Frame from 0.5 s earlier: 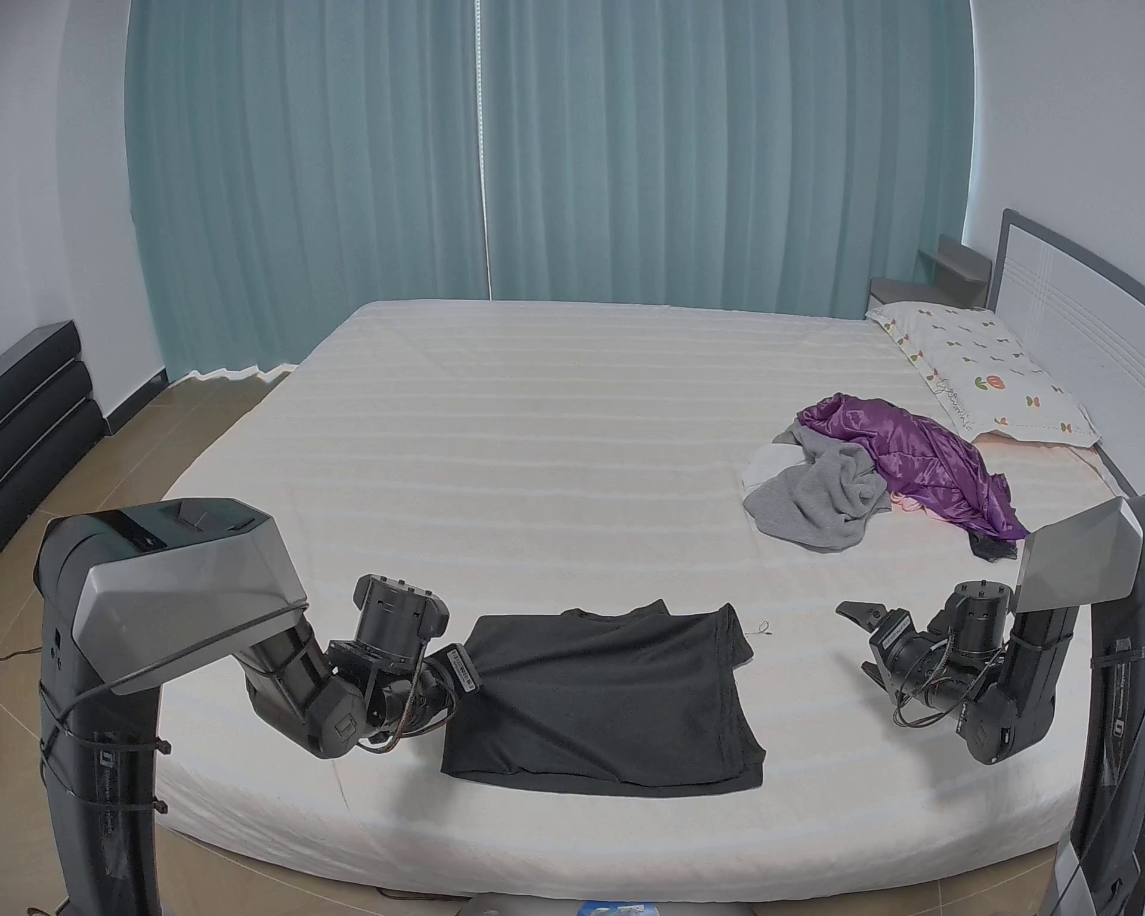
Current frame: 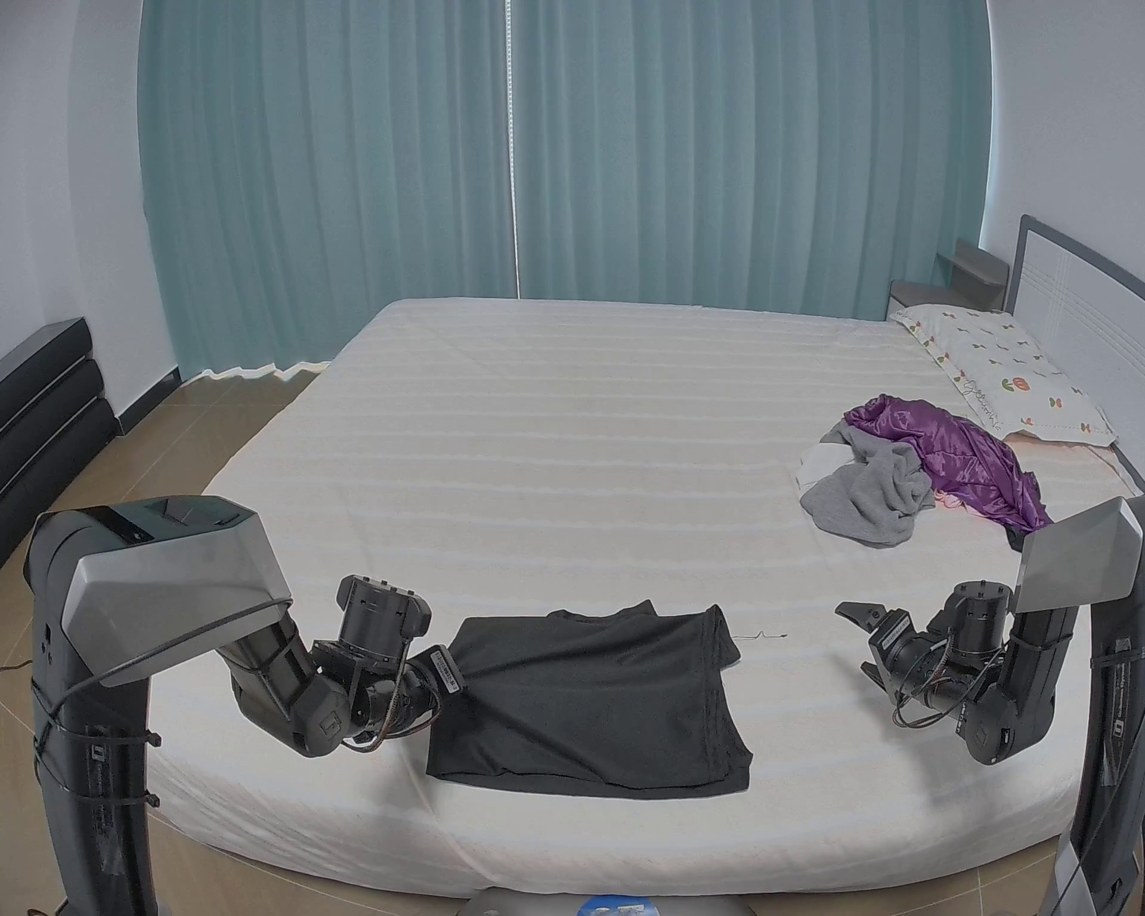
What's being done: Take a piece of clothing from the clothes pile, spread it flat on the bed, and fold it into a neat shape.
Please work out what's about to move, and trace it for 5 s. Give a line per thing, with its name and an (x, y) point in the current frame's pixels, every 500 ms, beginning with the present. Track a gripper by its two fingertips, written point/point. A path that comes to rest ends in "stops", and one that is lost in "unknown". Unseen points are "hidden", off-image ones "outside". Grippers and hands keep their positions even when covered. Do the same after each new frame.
robot's left gripper: (436, 681)/(441, 678) (425, 682)/(429, 680) (423, 685)/(427, 682) (392, 701)/(455, 660) (361, 657)/(416, 597) (304, 609)/(354, 535) (146, 532)/(191, 451) outside/(9, 493) outside outside (11, 729)/(79, 759)
robot's right gripper: (840, 610)/(864, 665) (840, 610)/(864, 665) (840, 610)/(864, 665) (839, 610)/(863, 666) (856, 593)/(878, 650) (908, 540)/(929, 600) (1008, 506)/(1028, 551) (1041, 689)/(1078, 665) (1143, 717)/outside outside (1093, 758)/outside

